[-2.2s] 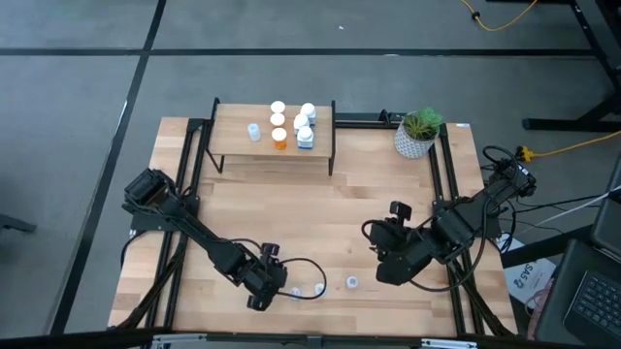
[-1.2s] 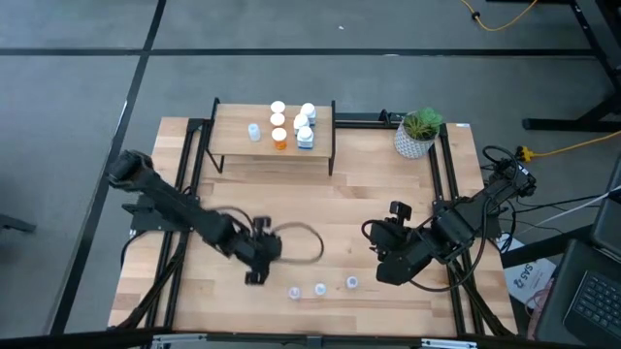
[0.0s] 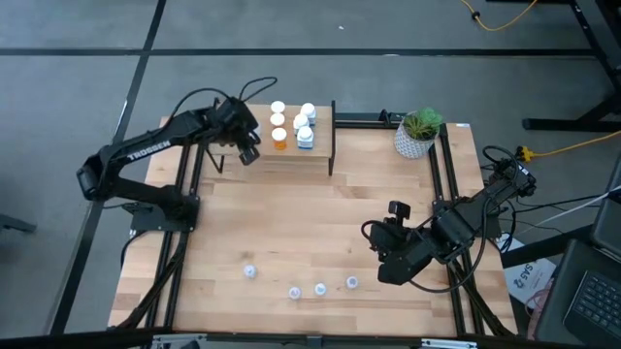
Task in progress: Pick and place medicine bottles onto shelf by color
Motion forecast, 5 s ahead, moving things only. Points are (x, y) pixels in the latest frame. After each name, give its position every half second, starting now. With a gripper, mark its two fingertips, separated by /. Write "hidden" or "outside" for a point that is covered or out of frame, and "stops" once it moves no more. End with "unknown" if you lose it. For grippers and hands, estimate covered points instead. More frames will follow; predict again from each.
robot's left gripper: (251, 133)/(256, 140) (251, 123)/(256, 130) (254, 128)/(259, 135) (254, 120)/(261, 129) (256, 145)/(260, 154) (296, 237)/(295, 250) (319, 273)/(318, 287) (326, 281)/(325, 295) stops
robot's right gripper: (372, 249)/(374, 235) (372, 249)/(374, 235) (372, 249)/(374, 235) (372, 249)/(374, 235) (372, 249)/(374, 235) (379, 260)/(380, 247) (390, 276)/(391, 262) (400, 288)/(400, 274) stops

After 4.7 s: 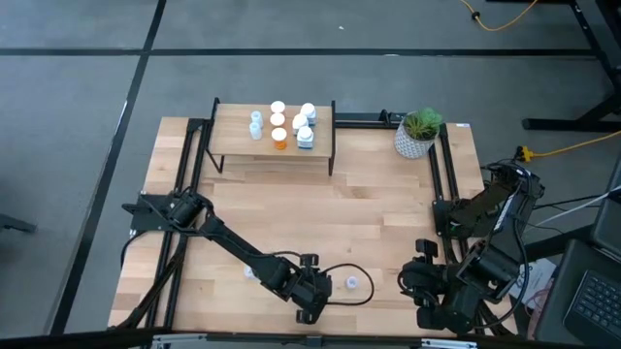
robot's left gripper: (323, 283)/(322, 297) (326, 283)/(326, 296) (326, 286)/(325, 295) (310, 250)/(310, 259) (279, 170)/(282, 179) (262, 141)/(265, 148) (255, 145)/(258, 151) (260, 136)/(264, 142) (260, 134)/(263, 141) stops
robot's right gripper: (402, 293)/(402, 278) (402, 293)/(402, 278) (402, 293)/(402, 278) (402, 293)/(402, 279) (400, 290)/(400, 275) (398, 285)/(399, 270) (396, 282)/(396, 268) stops

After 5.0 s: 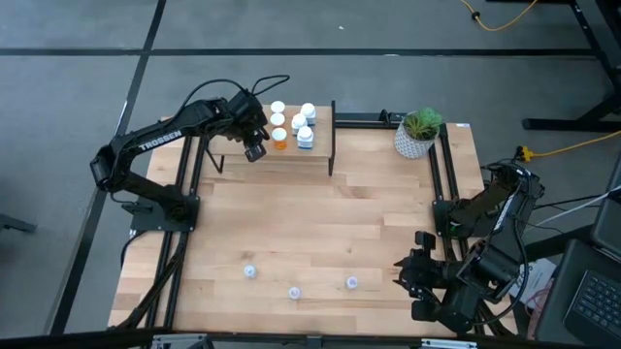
robot's left gripper: (257, 130)/(262, 139) (255, 130)/(260, 140) (259, 122)/(265, 133) (245, 149)/(251, 159) (238, 194)/(240, 207) (224, 220)/(225, 235) (216, 242)/(216, 253) (213, 257)/(212, 269) stops
robot's right gripper: (394, 281)/(395, 266) (395, 281)/(396, 267) (395, 281)/(396, 267) (395, 282)/(396, 267) (384, 290)/(389, 277) (363, 305)/(368, 294) (370, 300)/(376, 295) (362, 286)/(364, 285) (343, 264)/(343, 264) (321, 236)/(321, 236) (315, 232)/(315, 231)

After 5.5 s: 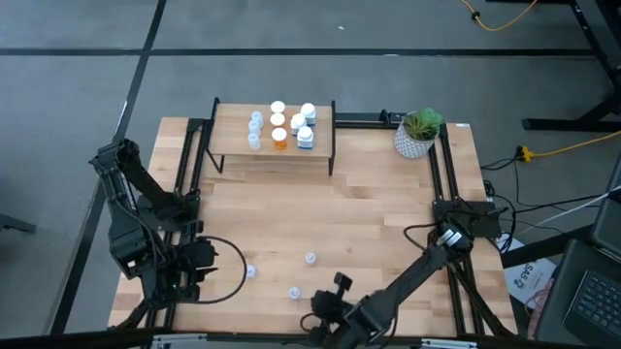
small white bottle: (310, 259) (310, 258) (310, 246) (310, 229) stops
small white bottle: (295, 293) (295, 293) (294, 292) (292, 290) (292, 290) (292, 290) (292, 290) hidden (286, 258) (278, 239) (277, 241)
robot's right gripper: (312, 297)/(312, 297) (312, 273)/(312, 273) (307, 252)/(307, 252) (295, 237)/(295, 236) (305, 293)/(305, 293) (297, 319)/(297, 319) (293, 309)/(293, 309) (290, 287)/(290, 286) (286, 268)/(286, 268) (278, 249)/(278, 249) (312, 258)/(312, 257)

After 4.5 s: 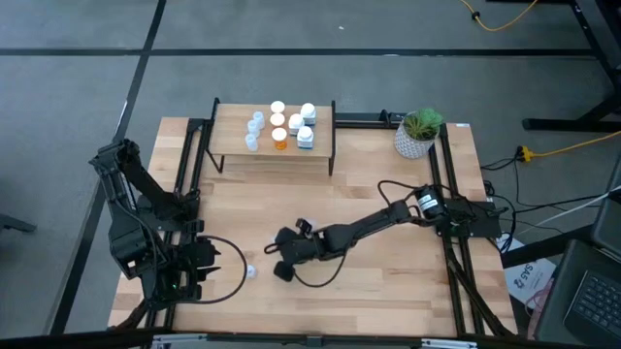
small white bottle: (311, 226) (311, 226) (311, 226) (311, 226) (311, 226) (303, 228) (292, 231) (284, 229) (279, 223) (274, 217) (277, 214)
robot's right gripper: (278, 249)/(278, 249) (312, 258)/(312, 257) (364, 250)/(364, 250) (344, 238)/(344, 238) (323, 225)/(323, 225) (299, 227)/(299, 227) (286, 223)/(286, 223) (300, 245)/(300, 245) (292, 241)/(292, 241) (278, 218)/(278, 218) (297, 228)/(297, 228)

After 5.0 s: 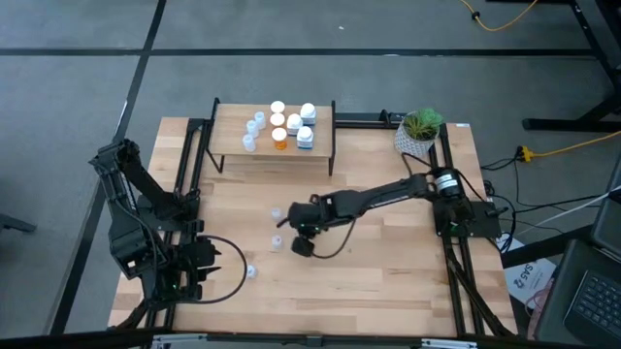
robot's left gripper: (221, 256)/(220, 268) (222, 257)/(222, 270) (229, 254)/(231, 265) (243, 247)/(246, 264) (248, 259)/(248, 276) (253, 263)/(253, 280) (253, 263)/(253, 280) (252, 266)/(252, 278) (248, 260)/(248, 269) (247, 193)/(249, 201) (233, 124)/(239, 131)
robot's right gripper: (297, 228)/(297, 228) (358, 241)/(358, 241) (386, 246)/(386, 246) (378, 248)/(378, 248) stops

